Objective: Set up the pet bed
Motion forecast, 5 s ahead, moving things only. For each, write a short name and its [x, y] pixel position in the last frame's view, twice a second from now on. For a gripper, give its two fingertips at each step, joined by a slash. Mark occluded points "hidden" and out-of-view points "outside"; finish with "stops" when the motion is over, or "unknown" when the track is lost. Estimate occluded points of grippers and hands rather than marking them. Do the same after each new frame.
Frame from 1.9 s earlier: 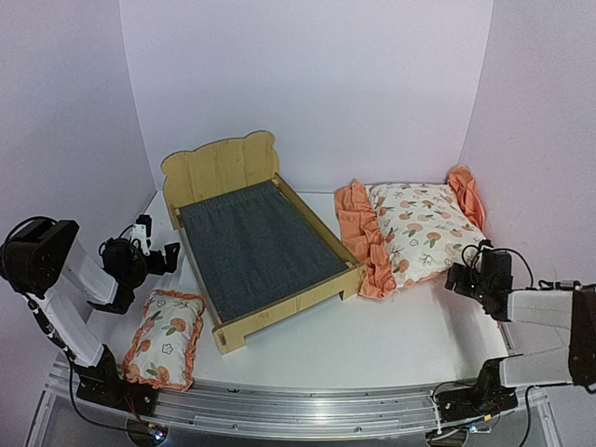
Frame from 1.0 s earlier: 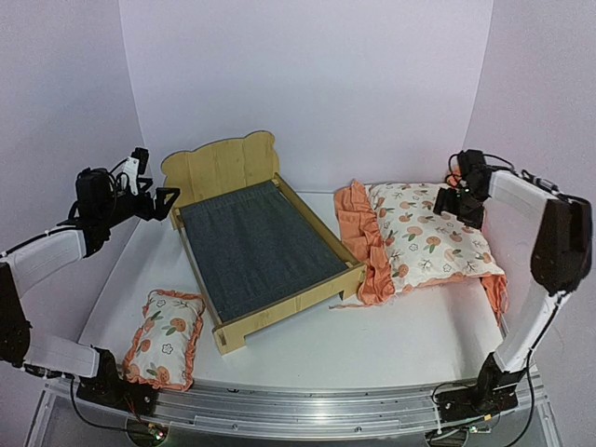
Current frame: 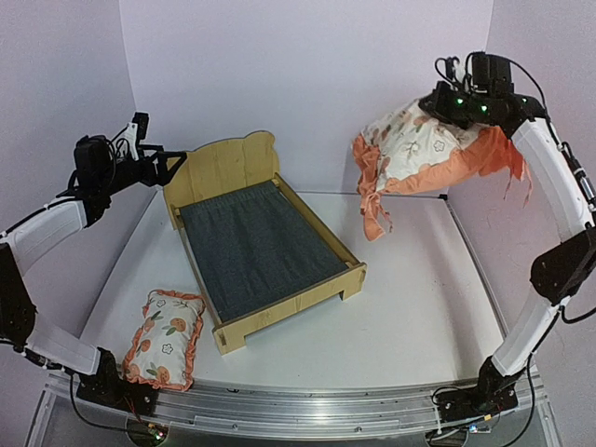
large ruffled peach-print cushion: [434, 153] [317, 221] [238, 266] [242, 258] [257, 231] [261, 241] [261, 250] [262, 250] [262, 246] [259, 241] [256, 236]
robot's left gripper: [162, 149]/[185, 155] [156, 128]/[181, 133] [164, 198]/[188, 206] [178, 220]/[190, 228] [200, 193]/[201, 193] [196, 181]/[209, 191] [275, 192]/[283, 214] [333, 242]/[335, 269] [334, 241]/[334, 242] [322, 206]/[322, 206] [316, 198]/[316, 198]
robot's right gripper: [419, 104]/[420, 105] [289, 154]/[290, 154] [293, 213]/[323, 211] [300, 245]/[315, 246] [321, 226]/[321, 226] [323, 225]/[344, 227] [392, 253]/[414, 257] [392, 290]/[413, 290] [387, 283]/[404, 282] [374, 259]/[387, 258] [361, 247]/[370, 247]

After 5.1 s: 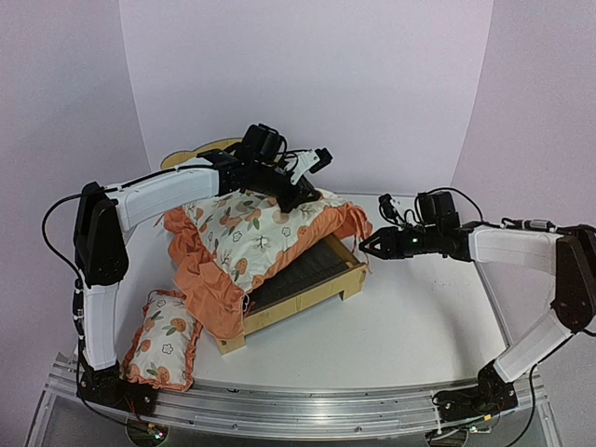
robot's right gripper: [361, 247]/[369, 247] [363, 249]/[374, 250] [380, 245]/[391, 245] [350, 242]/[357, 243] [344, 237]/[348, 238] [346, 241]/[346, 241] [349, 229]/[351, 229] [339, 227]/[345, 227] [344, 227]/[344, 227] [349, 230]/[349, 230] [354, 241]/[354, 241]

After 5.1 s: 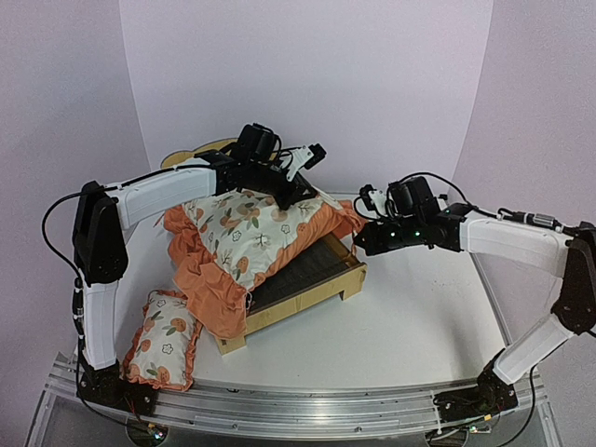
robot's left gripper: [313, 194]/[313, 195] [313, 196]/[313, 197] [310, 214]/[310, 214] [312, 235]/[313, 237] [304, 222]/[308, 246] [234, 252]/[228, 284] [219, 296]/[212, 322] [217, 297]/[217, 297] [223, 256]/[223, 256] [221, 247]/[221, 247] [219, 229]/[225, 249]
robot's right gripper: [356, 241]/[356, 241] [354, 248]/[355, 248] [360, 241]/[372, 240] [375, 256]/[388, 259] [377, 246]/[391, 250] [337, 240]/[354, 238] [283, 283]/[301, 275] [264, 305]/[281, 294] [240, 305]/[260, 288] [243, 281]/[252, 274] [249, 251]/[249, 250]

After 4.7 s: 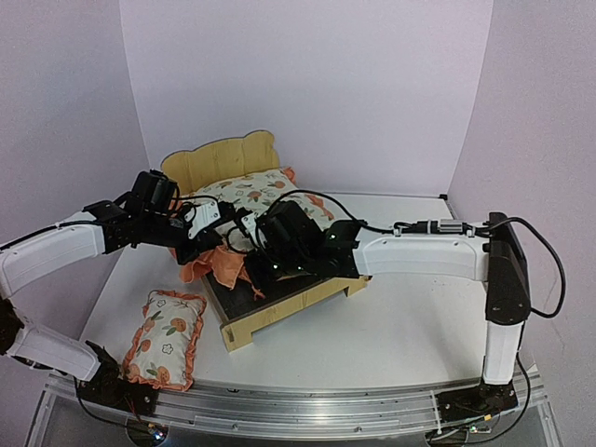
robot's left gripper: [220, 240]/[221, 245] [224, 252]/[226, 268] [244, 268]/[249, 281] [252, 255]/[257, 265] [245, 260]/[245, 260] [232, 262]/[232, 262] [232, 266]/[236, 274] [244, 278]/[248, 287] [252, 274]/[253, 275] [229, 270]/[229, 270] [204, 290]/[204, 290]
robot's right gripper: [247, 265]/[248, 265] [248, 241]/[249, 241] [250, 235]/[251, 235] [254, 239]/[255, 239] [253, 238]/[254, 238] [245, 242]/[246, 242] [244, 234]/[245, 234] [245, 230]/[245, 230] [246, 229]/[247, 229] [251, 236]/[252, 236] [235, 240]/[236, 240]

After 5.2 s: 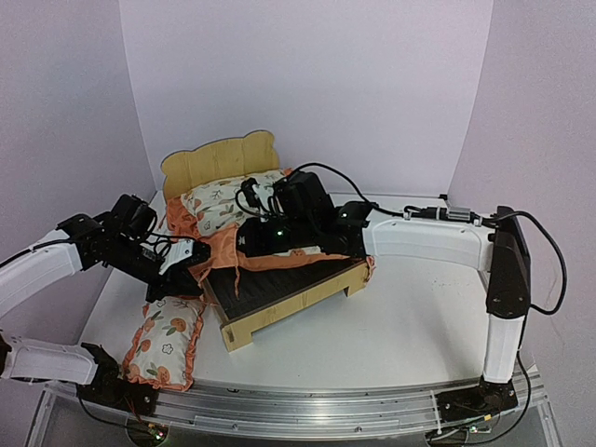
large ruffled peach-print cushion: [259, 223] [259, 227] [259, 231] [259, 233] [260, 237] [262, 241] [263, 243] [263, 245] [263, 246] [263, 246] [271, 251]
robot's left gripper: [201, 292]/[201, 292] [194, 296]/[194, 296] [194, 299]/[192, 317] [201, 262]/[203, 287] [204, 252]/[208, 283] [209, 270]/[209, 300] [219, 302]/[214, 323] [221, 286]/[212, 320] [204, 222]/[216, 245] [164, 247]/[180, 262] [182, 255]/[194, 273]
robot's right gripper: [230, 243]/[231, 243] [221, 258]/[222, 259] [212, 260]/[212, 260] [216, 263]/[217, 263] [221, 276]/[221, 276] [225, 298]/[233, 295] [294, 251]/[311, 251] [385, 250]/[404, 259] [364, 226]/[380, 235] [355, 241]/[370, 250] [356, 275]/[373, 281]

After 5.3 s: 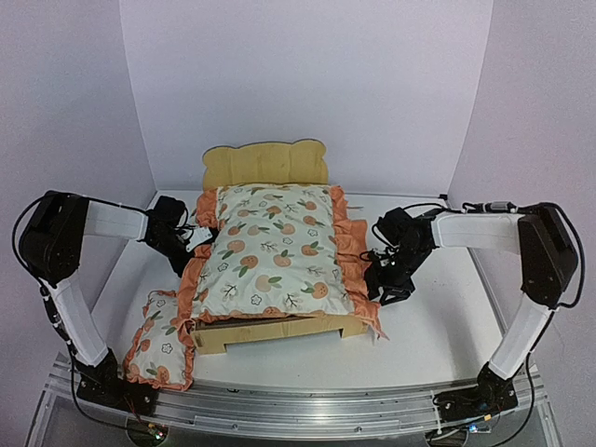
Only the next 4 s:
large ruffled peach-print cushion: [276, 253] [300, 253] [279, 237] [262, 238] [262, 238] [262, 238] [264, 237] [269, 235] [275, 232]
wooden pet bed frame: [276, 250] [297, 246] [283, 230] [274, 231] stops
small peach-print pillow: [164, 340] [163, 327] stops
robot's left gripper: [194, 253]/[203, 272] [231, 217]/[241, 236] [231, 169]/[248, 192] [188, 164]/[208, 187] [232, 237]/[230, 279] [221, 297]/[204, 330] [226, 292]/[226, 292] [240, 268]/[240, 268] [234, 263]/[234, 263]
robot's right gripper: [360, 302]/[378, 304] [354, 330]/[375, 331] [303, 317]/[323, 318] [265, 294]/[281, 292] [296, 284]/[316, 280] [300, 294]/[319, 290] [297, 302]/[311, 299] [263, 333]/[274, 323] [249, 327]/[259, 316]

